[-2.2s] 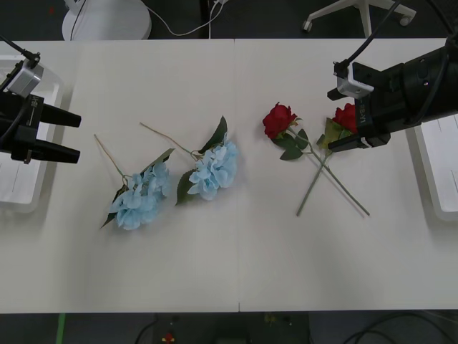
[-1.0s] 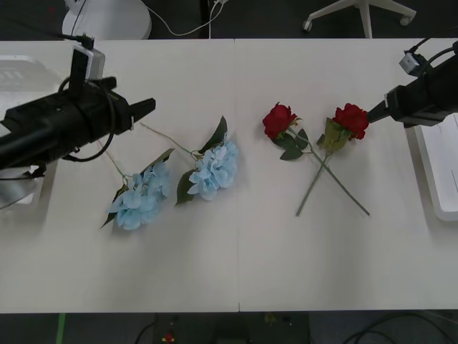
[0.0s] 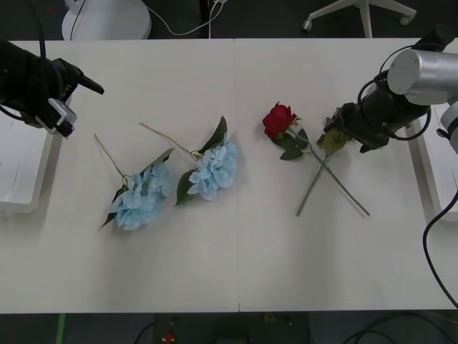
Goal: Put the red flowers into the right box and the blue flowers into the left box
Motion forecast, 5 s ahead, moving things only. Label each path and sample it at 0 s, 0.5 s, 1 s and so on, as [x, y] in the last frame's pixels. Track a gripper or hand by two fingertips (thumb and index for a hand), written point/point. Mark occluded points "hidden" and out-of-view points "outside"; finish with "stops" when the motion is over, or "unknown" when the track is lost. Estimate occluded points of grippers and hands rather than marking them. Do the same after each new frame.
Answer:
blue hydrangea flower: [137, 190] [137, 190] [137, 190] [137, 189] [138, 183] [131, 136] [98, 71] [1, 44] hidden [9, 115] [9, 115]
red rose with light leaves: [335, 146] [335, 146] [335, 146] [335, 146] [335, 146] [353, 134] [391, 112] [448, 86] hidden hidden hidden
red rose with dark leaves: [301, 145] [301, 145] [301, 145] [301, 145] [302, 145] [304, 142] [307, 138] stops
robot's left gripper: [72, 128]/[99, 92] [70, 158]/[105, 129] [91, 173]/[122, 147] [108, 183]/[135, 158] [120, 165]/[125, 161] [129, 142]/[129, 142] [60, 91]/[60, 90] outside outside outside outside
robot's right gripper: [327, 129]/[359, 148] [323, 132]/[354, 149] [319, 135]/[351, 151] [320, 138]/[348, 152] [334, 145]/[335, 145] [337, 132]/[338, 132] [388, 114]/[388, 114] outside outside outside outside

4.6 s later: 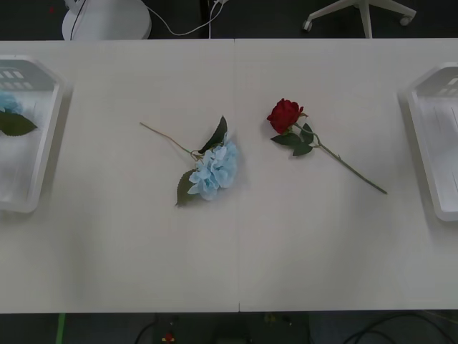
blue hydrangea flower: [204, 163] [204, 163] [204, 163] [204, 163] [204, 163] [205, 164] [208, 152] [211, 138] [139, 75] [38, 40] [4, 70]
red rose with dark leaves: [308, 137] [308, 137] [308, 137] [308, 137] [308, 137] [308, 137] [308, 137] [308, 137] [304, 138] [312, 131] [387, 83]
robot's left gripper: outside [6, 109]/outside [42, 104]/[41, 56] [126, 133]/[146, 96] [161, 149]/[187, 121] [164, 166]/[188, 140] [171, 158]/[179, 150] [177, 146]/[177, 146] [125, 88]/[125, 87] outside outside
robot's right gripper: outside outside [410, 112]/[448, 95] [359, 137]/[385, 114] [319, 141]/[346, 123] [298, 149]/[325, 134] [296, 152]/[323, 137] [299, 156]/[323, 142] [309, 154]/[315, 150] [315, 152]/[315, 152] [398, 100]/[398, 99]

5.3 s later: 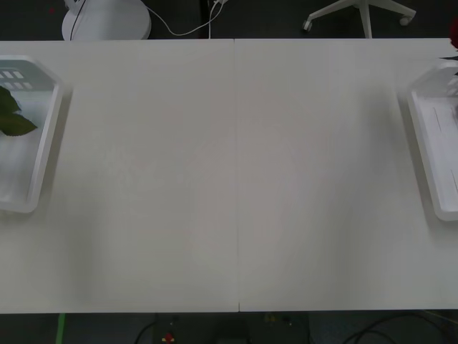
red rose with dark leaves: [455, 39] hidden [456, 89] [442, 113] [442, 113] hidden hidden hidden hidden hidden hidden
blue hydrangea flower: hidden hidden hidden hidden hidden hidden hidden [379, 37] [375, 119] [372, 139] [369, 138]
human hand: outside outside outside outside outside outside outside [355, 40]/[339, 44] [336, 25]/[328, 43] [247, 41]/[241, 54] [141, 67]/[134, 68]
robot's left gripper: outside outside [12, 92]/outside [59, 99]/[46, 87] [87, 107]/[85, 91] [144, 70]/[111, 46] [80, 110]/[61, 69] [77, 122]/[70, 79] [80, 125]/[79, 92] [82, 119]/[83, 87] [83, 116]/[83, 84]
robot's right gripper: outside outside outside outside outside [414, 126]/[422, 93] [380, 153]/[379, 114] [374, 151]/[372, 112] [375, 152]/[373, 113] [376, 153]/[373, 115] [365, 140]/[389, 131]

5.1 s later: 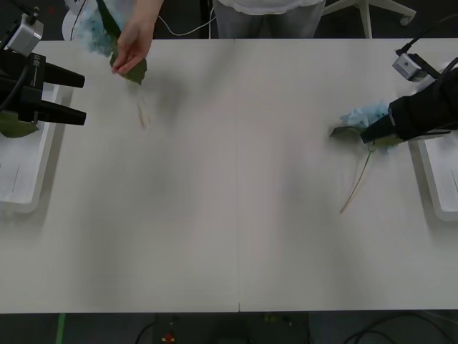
blue hydrangea flower: [369, 138] [369, 138] [369, 138] [368, 138] [368, 138] [359, 132] [318, 95] [277, 58] [219, 30] [167, 26] [150, 29]
blue hydrangea flower: [116, 44] [100, 87] [87, 122] [87, 122] [87, 122] [87, 122] [86, 122] [84, 122] [69, 89] hidden [4, 107]
robot's left gripper: [83, 116]/[83, 83] [83, 119]/[82, 87] [91, 132]/[80, 97] [86, 123]/[53, 122] [82, 136]/[46, 155] [102, 153]/[67, 169] [113, 157]/[79, 171] [98, 163]/[93, 165] [95, 136]/[95, 136] outside outside
robot's right gripper: [366, 135]/[395, 133] [367, 137]/[404, 147] [351, 147]/[385, 157] [342, 151]/[375, 161] [345, 153]/[378, 163] [360, 158]/[370, 161] [342, 154]/[342, 154] [280, 100]/[281, 100] [219, 59]/[220, 59] [165, 54]/[166, 54] [150, 57]/[150, 57]

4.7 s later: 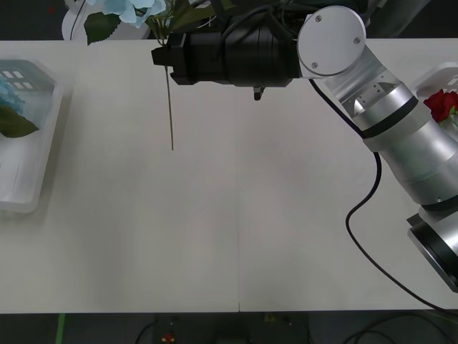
blue hydrangea flower: [152, 27] [148, 31] [148, 31] [148, 31] [148, 31] [148, 32] [148, 32] [147, 32] [158, 27] [118, 25] [33, 12]
robot's left gripper: outside outside outside [15, 112]/outside [65, 143]/[70, 135] [124, 139]/[130, 132] [175, 128]/[177, 125] [180, 128]/[180, 128] [180, 127]/[180, 127] [136, 120]/[136, 120] outside
robot's right gripper: [154, 53]/[154, 53] [149, 58]/[150, 58] [149, 58]/[150, 58] [149, 58]/[150, 58] [149, 58]/[150, 58] [149, 59]/[149, 59] [149, 59]/[149, 59] [149, 58]/[149, 58] [136, 56]/[157, 50] [132, 61]/[164, 48] [212, 104]/[226, 76]

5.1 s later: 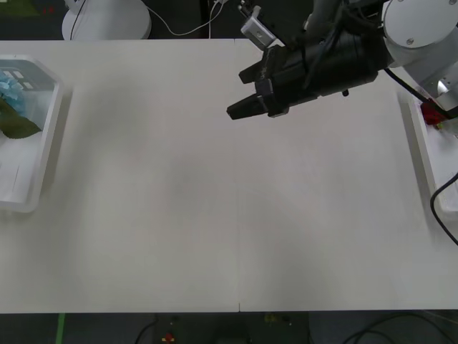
blue hydrangea flower: [14, 9] hidden hidden hidden [18, 149] [18, 149] [18, 149] [18, 149] [18, 149] hidden [18, 149]
long-stemmed leafy red rose: hidden [359, 23] [343, 176] [344, 179] [345, 182] stops
robot's left gripper: outside outside outside outside outside outside [30, 124]/[11, 128] [91, 116]/[58, 130] [144, 109]/[108, 121] [158, 125]/[121, 131] [165, 137]/[129, 141]
robot's right gripper: [232, 110]/[241, 79] [309, 124]/[305, 84] [322, 133]/[316, 94] [325, 140]/[318, 101] [321, 145]/[341, 126] [336, 150]/[370, 140] [338, 170]/[372, 158] [330, 176]/[363, 167] [331, 178]/[364, 169] [339, 177]/[357, 172] [347, 175]/[347, 175]

